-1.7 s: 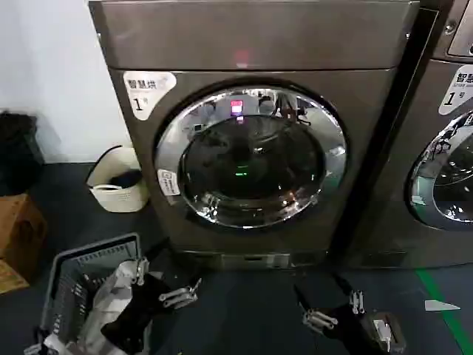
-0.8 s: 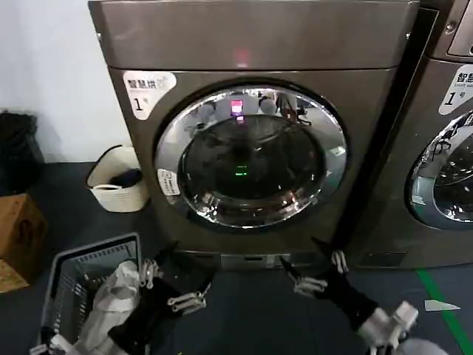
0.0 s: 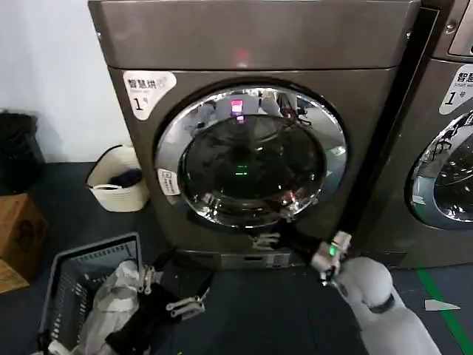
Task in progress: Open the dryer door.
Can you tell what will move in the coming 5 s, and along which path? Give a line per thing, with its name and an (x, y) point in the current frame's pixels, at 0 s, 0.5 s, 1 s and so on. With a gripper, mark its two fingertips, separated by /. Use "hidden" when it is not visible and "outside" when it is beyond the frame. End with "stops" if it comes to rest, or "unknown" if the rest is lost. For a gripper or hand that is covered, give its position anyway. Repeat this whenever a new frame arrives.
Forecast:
round chrome-rimmed glass dryer door: (251, 158) (251, 158) (251, 158) (251, 158) (251, 158) (251, 158) (250, 159) (249, 162) (248, 166) (248, 171) (249, 178)
robot's left gripper: (180, 249)/(211, 267) (180, 248)/(212, 266) (178, 247)/(210, 265) (177, 247)/(208, 264) (176, 246)/(208, 263) (174, 245)/(206, 262) (169, 244)/(201, 260) (133, 234)/(165, 247) (79, 226)/(112, 234) (56, 214)/(90, 220) (62, 208)/(96, 215)
robot's right gripper: (232, 215)/(250, 196) (203, 212)/(220, 192) (177, 208)/(194, 188) (166, 207)/(184, 186) (160, 205)/(178, 185) (154, 205)/(172, 186) (151, 214)/(168, 192) (152, 221)/(168, 198) (154, 232)/(169, 206) (158, 253)/(168, 224) (174, 268)/(180, 236)

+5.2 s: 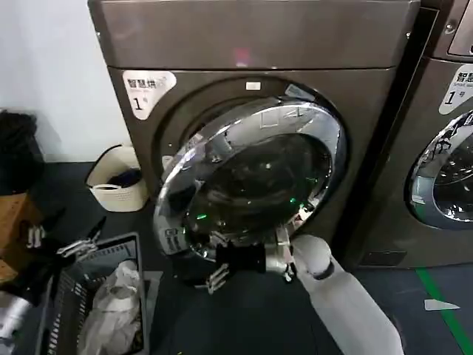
round chrome-rimmed glass dryer door: (250, 180) (253, 190) (257, 196) (260, 202) (264, 209) (276, 220) (288, 231) (311, 243) (351, 250) (389, 249) (409, 245)
robot's left gripper: (67, 208)/(100, 215) (81, 208)/(113, 216) (104, 204)/(134, 215) (142, 200)/(169, 214) (175, 201)/(199, 219) (203, 205)/(227, 226) (227, 212)/(251, 237) (254, 226)/(277, 254) (285, 244)/(308, 277) (326, 254)/(349, 291) (358, 263)/(379, 303)
robot's right gripper: (182, 277)/(185, 243) (198, 306)/(195, 268) (218, 323)/(211, 282) (240, 327)/(232, 285) (265, 322)/(261, 280) (293, 304)/(295, 267) (351, 271)/(364, 241) (435, 246)/(462, 227) outside outside outside

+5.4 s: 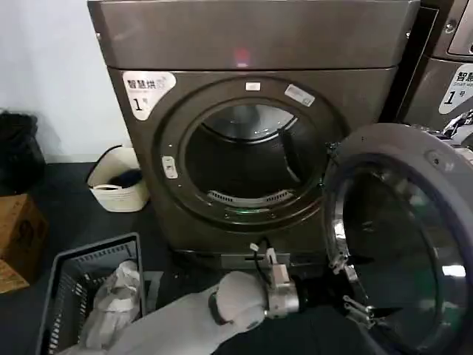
round chrome-rimmed glass dryer door: (418, 242) (428, 235) (434, 229) (438, 222) (440, 217) (441, 212) (440, 200) stops
robot's left gripper: (379, 265)/(401, 305) (405, 260)/(430, 300) (422, 253)/(449, 290) (433, 246)/(461, 282) (443, 243)/(472, 279) (430, 237)/(457, 270) (407, 224)/(431, 253) (414, 220)/(439, 250) (449, 217)/outside (389, 206)/(412, 240) (340, 204)/(355, 240)

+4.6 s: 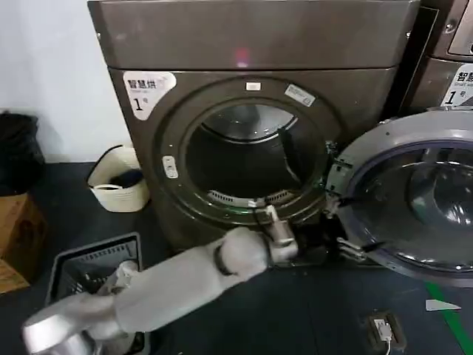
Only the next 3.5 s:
robot's left gripper: (379, 205)/(400, 239) (328, 207)/(341, 242) (261, 225)/(265, 258) (204, 241)/(206, 272) (164, 255)/(164, 284) (131, 268)/(130, 296) (101, 280)/(99, 310) (84, 288)/(81, 318)

